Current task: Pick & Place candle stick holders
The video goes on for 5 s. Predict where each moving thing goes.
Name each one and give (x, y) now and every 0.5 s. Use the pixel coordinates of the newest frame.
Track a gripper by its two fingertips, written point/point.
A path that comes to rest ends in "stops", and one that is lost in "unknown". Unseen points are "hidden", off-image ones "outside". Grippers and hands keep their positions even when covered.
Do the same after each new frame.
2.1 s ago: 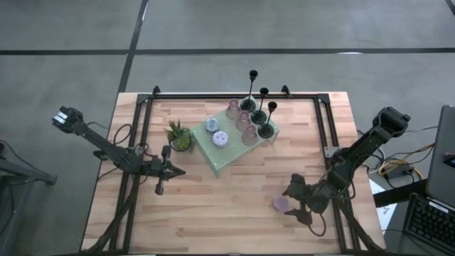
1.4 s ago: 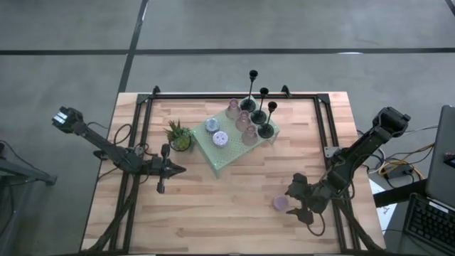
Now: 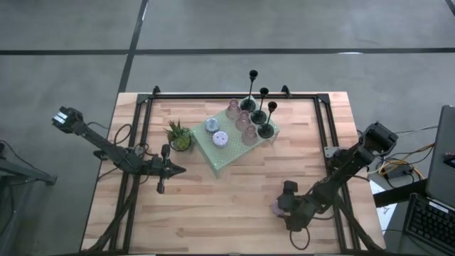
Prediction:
pink round candle tin: (279, 207) (276, 203) (255, 186) (242, 157) (235, 158) (232, 152) (233, 153) (232, 151) (230, 151) stops
robot's right gripper: (278, 216)/(277, 201) (274, 212)/(274, 197) (253, 194)/(254, 179) (239, 166)/(242, 152) (229, 163)/(234, 149) (229, 157)/(234, 144) (229, 159)/(234, 146) (228, 156)/(235, 144) (226, 157)/(233, 146) stops

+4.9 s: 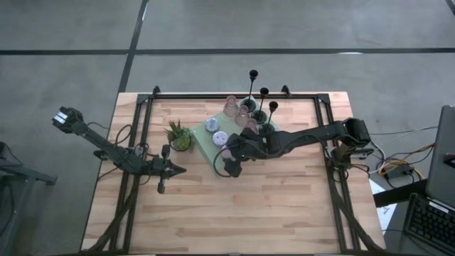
robot's left gripper: (185, 170)/(185, 170) (185, 170)/(185, 170) (185, 170)/(185, 170) (185, 170)/(185, 170) (185, 170)/(185, 170) (185, 170)/(185, 170) (185, 170)/(185, 170) (185, 170)/(185, 170) (180, 164)/(180, 164) (174, 154)/(174, 155) (168, 149)/(168, 149)
robot's right gripper: (224, 159)/(232, 144) (226, 157)/(234, 141) (231, 165)/(233, 154) (235, 173)/(235, 173) (252, 183)/(252, 183) (272, 172)/(272, 172) (283, 163)/(283, 163) (285, 167)/(285, 167) (285, 168)/(285, 168) (285, 161)/(285, 161) (285, 161)/(285, 161)

